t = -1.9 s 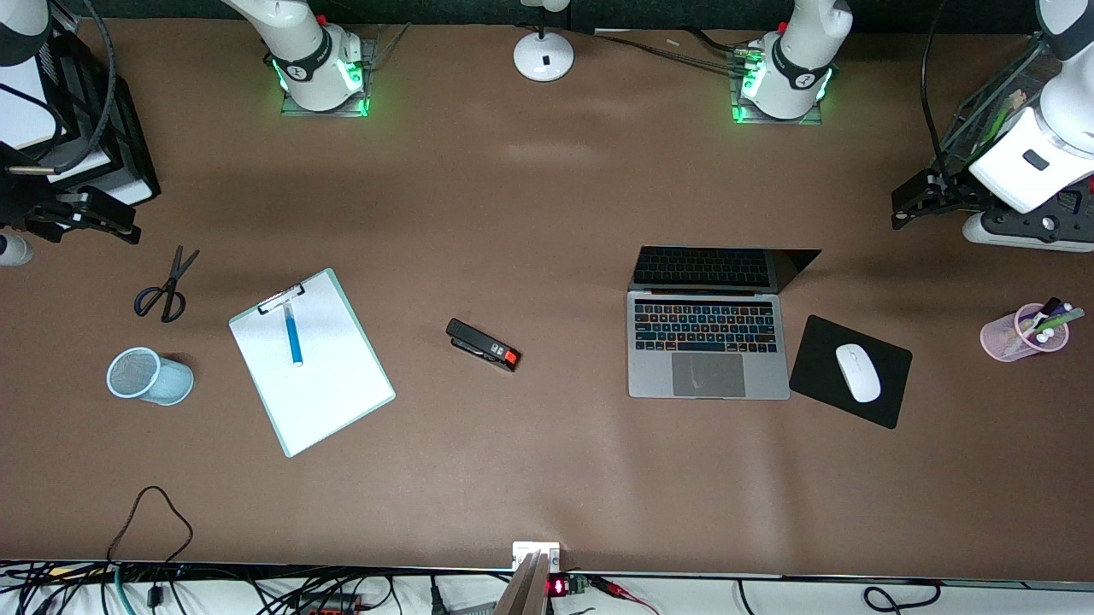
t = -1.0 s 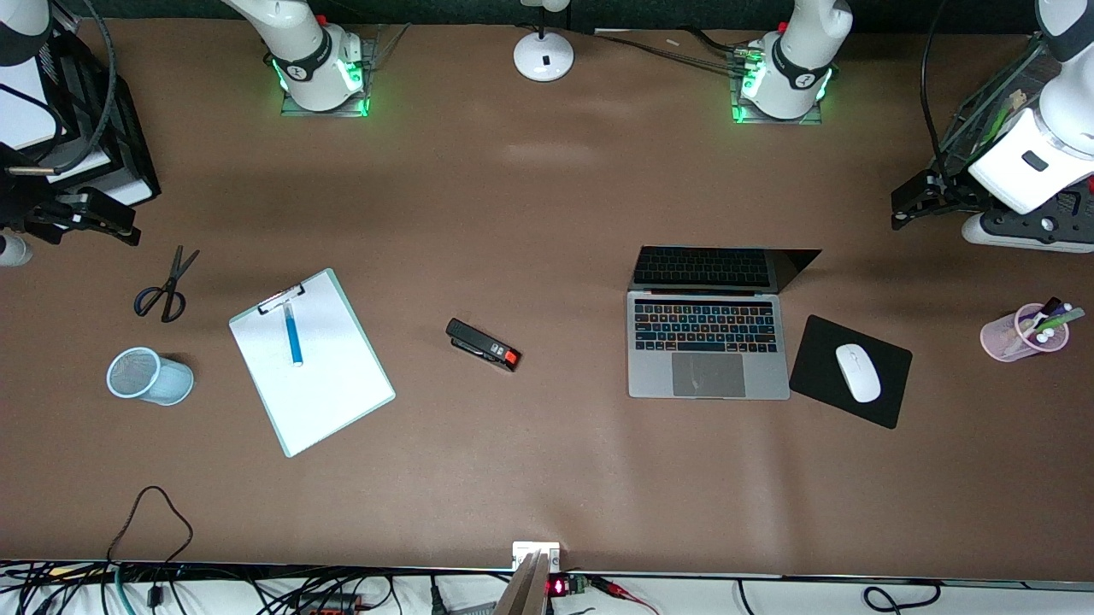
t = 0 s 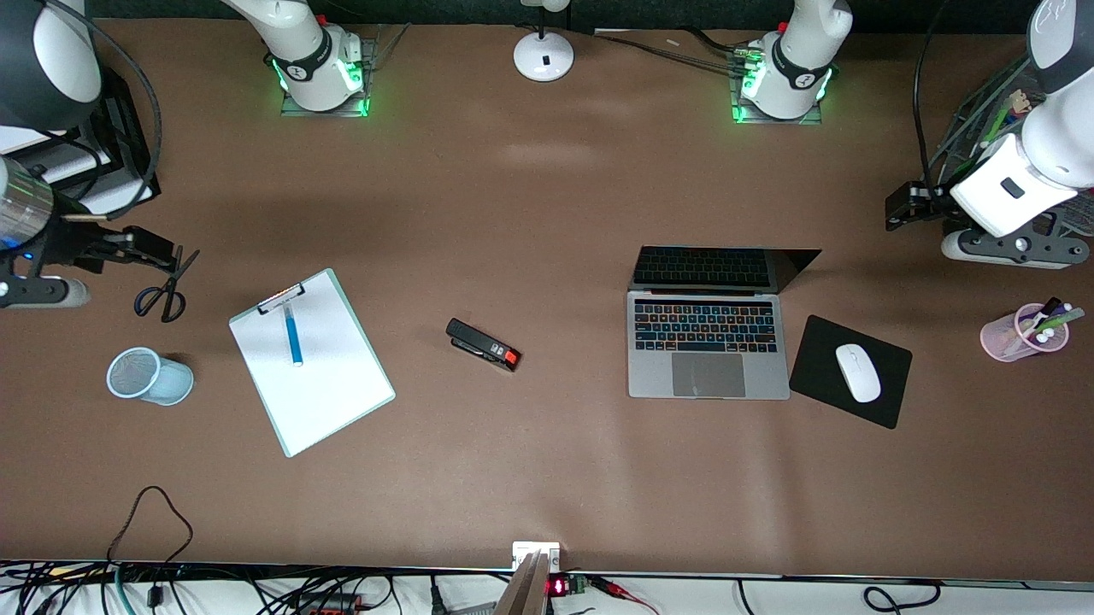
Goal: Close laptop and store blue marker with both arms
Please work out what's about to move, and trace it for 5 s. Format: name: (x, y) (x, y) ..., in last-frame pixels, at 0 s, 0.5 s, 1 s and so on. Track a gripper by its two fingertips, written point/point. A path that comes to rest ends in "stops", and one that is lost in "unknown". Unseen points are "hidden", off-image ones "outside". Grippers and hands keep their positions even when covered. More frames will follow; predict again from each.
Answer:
robot's left gripper: (888, 224)/(942, 229) (901, 212)/(906, 213) (876, 188)/(877, 188) (778, 178)/(778, 178) (734, 184)/(734, 184) (723, 205)/(723, 205) (715, 225)/(716, 225) (726, 240)/(726, 240) (719, 258)/(720, 258) (727, 276)/(727, 276) (723, 303)/(724, 303)
robot's right gripper: (104, 268)/(170, 268) (144, 296)/(204, 295) (185, 331)/(241, 324) (220, 353)/(271, 343) (244, 363)/(292, 351) (263, 369)/(307, 354) (275, 370)/(309, 357) (283, 367)/(310, 357) stops

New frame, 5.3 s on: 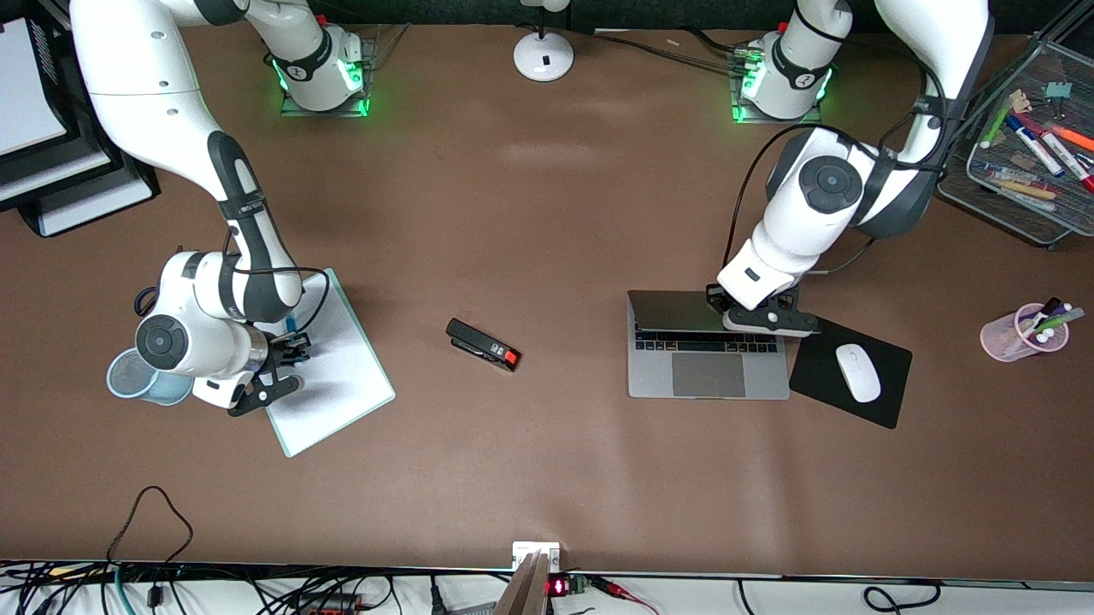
blue marker: (292, 333) (292, 333) (292, 334) (285, 340) (263, 331) (215, 333) (169, 343) (140, 360) (119, 360) (107, 354) (99, 344)
robot's left gripper: (728, 319)/(728, 319) (724, 334)/(725, 334) (723, 349)/(724, 349) (717, 362)/(718, 362) (709, 367)/(710, 367) (708, 373)/(709, 373) (709, 377)/(710, 377) (711, 380)/(711, 380) (731, 375)/(731, 375) (759, 331)/(761, 332) (774, 300)/(801, 303)
robot's right gripper: (290, 361)/(303, 355) (293, 360)/(302, 356) (293, 360)/(301, 357) (288, 369)/(296, 365) (271, 362)/(279, 356) (240, 362)/(248, 356) (187, 364)/(195, 356) (154, 369)/(160, 360) (130, 370)/(136, 360) (121, 363)/(126, 352) (110, 343)/(115, 332)

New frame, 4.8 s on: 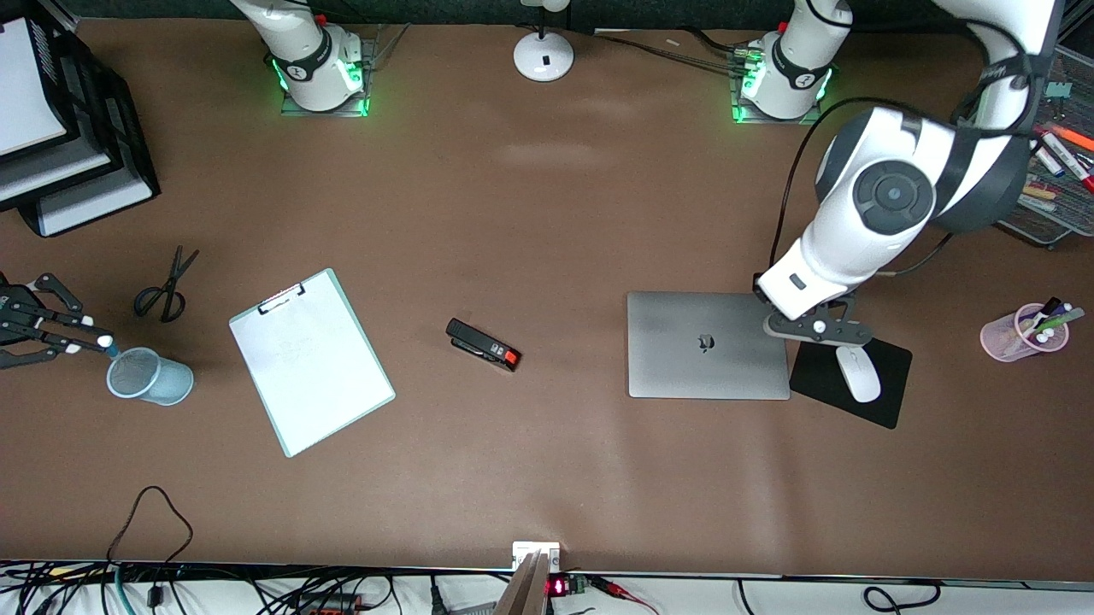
blue marker: (96, 345) (106, 342) (110, 357) (118, 362) (123, 362) (128, 361) (132, 361) (137, 363) (142, 366) stops
robot's left gripper: (774, 306)/(789, 308) (760, 292)/(814, 300) (784, 263)/(847, 274) (814, 227)/(882, 239) (885, 208)/(954, 219) (889, 237)/(955, 244) (905, 231)/(971, 236) (907, 228)/(974, 232) (908, 220)/(976, 225) (917, 225)/(985, 230) (921, 227)/(990, 233)
robot's right gripper: (109, 349)/(114, 338) (108, 343)/(113, 333) (110, 360)/(115, 350) (117, 360)/(121, 351) (123, 360)/(127, 351) (128, 358)/(131, 349) (133, 356)/(137, 347) (136, 359)/(140, 350) (144, 362)/(147, 354) (144, 365)/(148, 357) (139, 374)/(148, 351)

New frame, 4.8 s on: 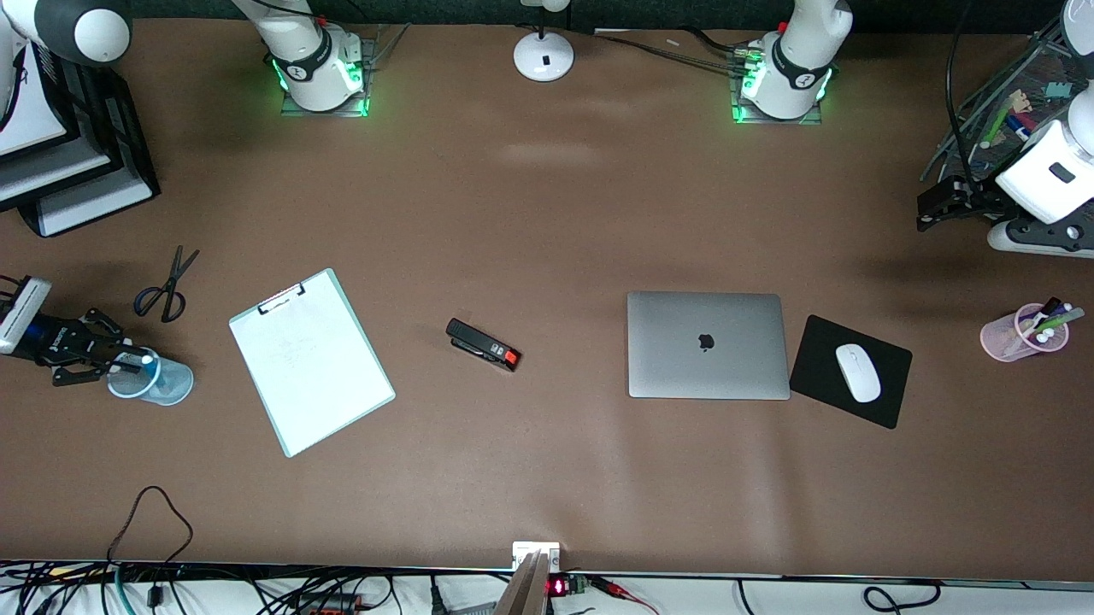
robot's left gripper: (920, 225)/(988, 231) (925, 238)/(993, 243) (949, 246)/(1018, 250) stops
robot's right gripper: (143, 369)/(148, 355) (119, 385)/(140, 340) (104, 372)/(121, 322) (89, 366)/(105, 311) (94, 362)/(110, 304) (121, 361)/(137, 301) (145, 356)/(167, 299) (158, 348)/(191, 300) (178, 336)/(222, 298) (175, 305)/(225, 281) (142, 268)/(200, 255)

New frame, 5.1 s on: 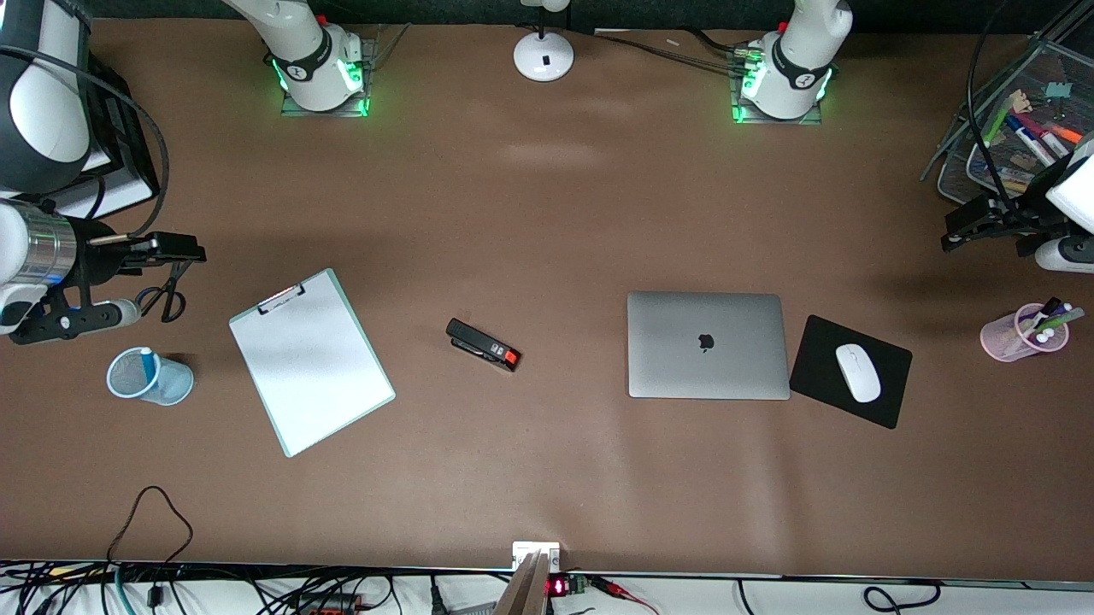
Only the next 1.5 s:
robot's right gripper: (141, 268)/(199, 255) (120, 271)/(184, 262) (56, 268)/(124, 270) (49, 236)/(114, 247)

